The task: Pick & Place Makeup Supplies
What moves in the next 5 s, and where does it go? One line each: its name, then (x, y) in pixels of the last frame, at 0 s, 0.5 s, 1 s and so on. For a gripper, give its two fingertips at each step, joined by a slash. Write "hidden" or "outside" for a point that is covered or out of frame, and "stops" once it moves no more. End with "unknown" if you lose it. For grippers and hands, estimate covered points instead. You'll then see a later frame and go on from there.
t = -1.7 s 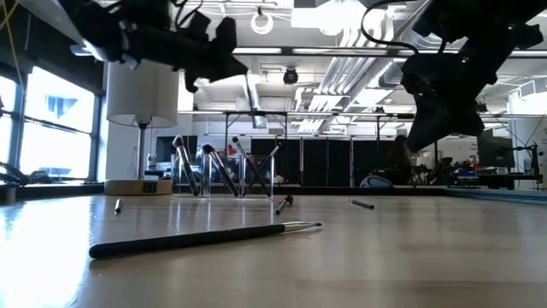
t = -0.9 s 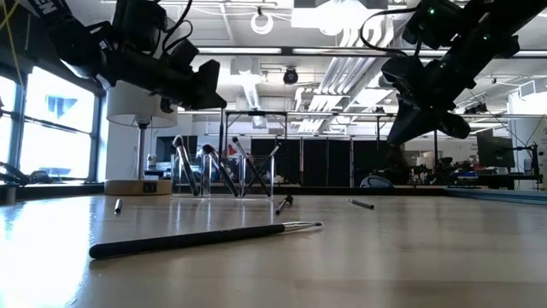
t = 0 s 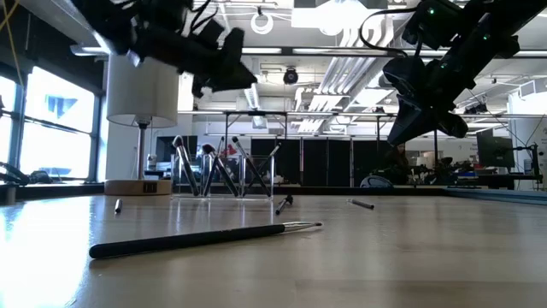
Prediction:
black brush with silver ferrule: hidden hidden hidden hidden hidden hidden hidden (536, 219) (521, 220) (518, 221) (515, 221)
robot's left gripper: (253, 85)/(259, 81) (256, 89)/(257, 89) (224, 120)/(224, 120) (154, 134)/(154, 134) (151, 129)/(151, 129) (152, 129)/(152, 129) (152, 129)/(152, 129) (145, 130)/(145, 130) stops
robot's right gripper: (389, 143)/(391, 144) (389, 143)/(391, 144) (392, 142)/(392, 143) (433, 151)/(433, 151) (545, 193)/outside outside outside (511, 185)/(511, 185) (459, 167)/(466, 170) (421, 164)/(423, 164) (472, 204)/(474, 204)

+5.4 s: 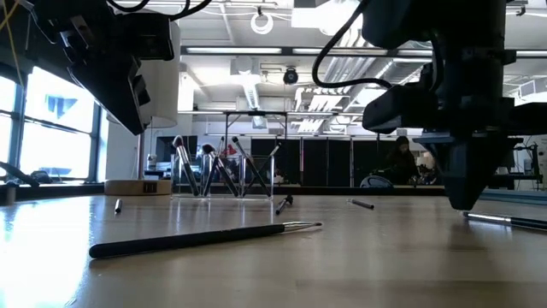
black brush with silver ferrule: (515, 222) (514, 222) (508, 219) (461, 166) (405, 134) (287, 82) (213, 111) (197, 145) (192, 165) stops
robot's left gripper: (141, 130)/(141, 130) (141, 130)/(141, 130) (140, 130)/(140, 130) (141, 128)/(141, 128) (167, 131)/(167, 131) (180, 137)/(180, 137) (179, 137)/(179, 137) (178, 136)/(178, 136) (176, 139)/(179, 134) (193, 123)/(202, 116) (116, 157)/(133, 155)
robot's right gripper: (463, 205)/(466, 205) (459, 208)/(478, 207) (473, 227)/(475, 227) (427, 145)/(427, 145) (380, 122)/(380, 122) (286, 45)/(286, 45) (217, 72)/(217, 72) (209, 102)/(209, 103) (248, 101)/(252, 107) (349, 142)/(349, 142) (385, 131)/(385, 131)

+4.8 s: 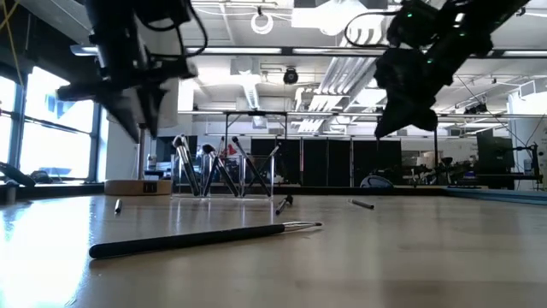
fine-tipped black makeup brush: (118, 206) (118, 206) (118, 206) (117, 206) (125, 194) (187, 150) (215, 129) (243, 109) (247, 116) (244, 131) (242, 146)
robot's left gripper: (143, 141)/(157, 138) (106, 177)/(123, 176) (112, 204)/(129, 203) (112, 207)/(122, 207) (130, 197)/(131, 197) (206, 129)/(206, 129) (290, 55)/(290, 55) (265, 65)/(265, 65) (232, 89)/(232, 89) (233, 108)/(234, 108) (240, 108)/(243, 105)
robot's right gripper: (376, 135)/(376, 135) (386, 130)/(386, 130) (387, 131)/(387, 131) (387, 131)/(387, 131) (388, 131)/(388, 131) (389, 131)/(389, 132) (390, 132)/(390, 133) (391, 133)/(391, 133) (377, 123)/(377, 124) (370, 116)/(370, 117) (370, 115)/(370, 115)

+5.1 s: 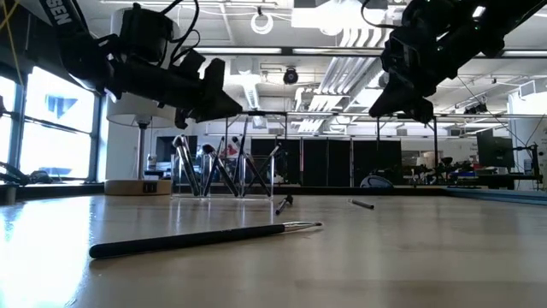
small black makeup brush: (361, 204) (361, 204) (361, 204) (361, 204) (361, 204) (360, 192) (359, 173) (346, 148) (285, 103) (265, 139) (249, 167)
robot's left gripper: (238, 112)/(243, 108) (267, 62)/(270, 60) (229, 104)/(229, 103) (197, 108)/(197, 108) (155, 89)/(155, 89) (139, 73)/(139, 73) (136, 77)/(136, 77) (135, 79)/(135, 79) (160, 66)/(160, 66) (165, 63)/(165, 63) (165, 66)/(166, 61)
robot's right gripper: (370, 113)/(370, 114) (375, 119)/(375, 119) (371, 117)/(371, 117) (344, 127)/(344, 127) (341, 178)/(347, 179) (347, 201)/(357, 202) (350, 199)/(350, 199) (337, 146)/(337, 146) (286, 67)/(286, 67) (256, 107)/(256, 108) (263, 108)/(268, 113)

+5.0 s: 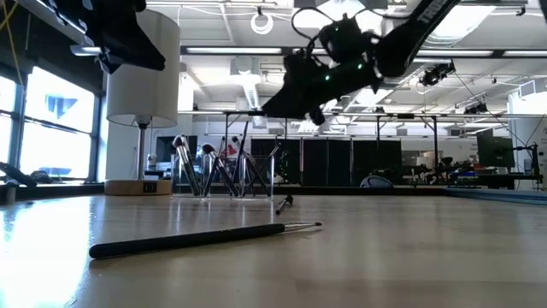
black eyebrow comb brush: (284, 204) (284, 204) (284, 204) (284, 204) (280, 204) (289, 198) (312, 102) (287, 93) (222, 118) (198, 115) (190, 127)
robot's left gripper: (165, 66)/(166, 61) (186, 73)/(190, 65) (258, 118)/(273, 113) (284, 176)/(302, 174) (278, 205)/(296, 204) (292, 206)/(294, 206) (339, 91)/(340, 91) (329, 93)/(329, 93) (261, 103)/(261, 102) (207, 72)/(207, 72) (202, 89)/(202, 89)
robot's right gripper: (263, 108)/(268, 113) (343, 127)/(347, 132) (390, 129)/(392, 135) (406, 122)/(405, 129) (413, 123)/(411, 130) (413, 124)/(411, 131) (412, 124)/(410, 130) (402, 122)/(402, 129) (381, 107)/(383, 114) (367, 90)/(370, 97) (366, 88)/(369, 95)

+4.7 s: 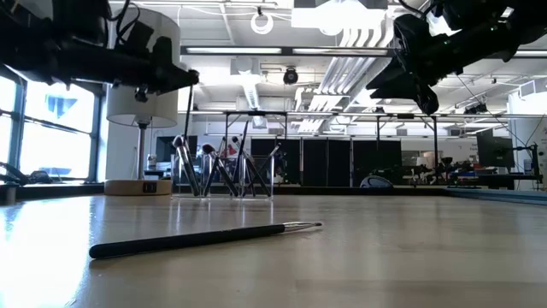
black eyebrow comb brush: (188, 115) (191, 135) (190, 152) (193, 156) (196, 159) stops
robot's left gripper: (199, 79)/(199, 78) (205, 96)/(205, 96) (207, 120)/(208, 119) (206, 122)/(211, 116) (219, 102)/(225, 96) (252, 82)/(253, 80) (184, 112)/(184, 112) (236, 50)/(236, 49) (331, 49)/(331, 49) (334, 122)/(357, 108) (316, 175)/(339, 168)
robot's right gripper: (366, 88)/(369, 95) (366, 88)/(369, 95) (366, 87)/(369, 94) (367, 86)/(369, 93) (377, 95)/(378, 103) (376, 94)/(376, 102) (381, 104)/(381, 105) (393, 119)/(393, 119) (405, 125)/(406, 126) (417, 134)/(417, 134) (417, 133)/(417, 133)

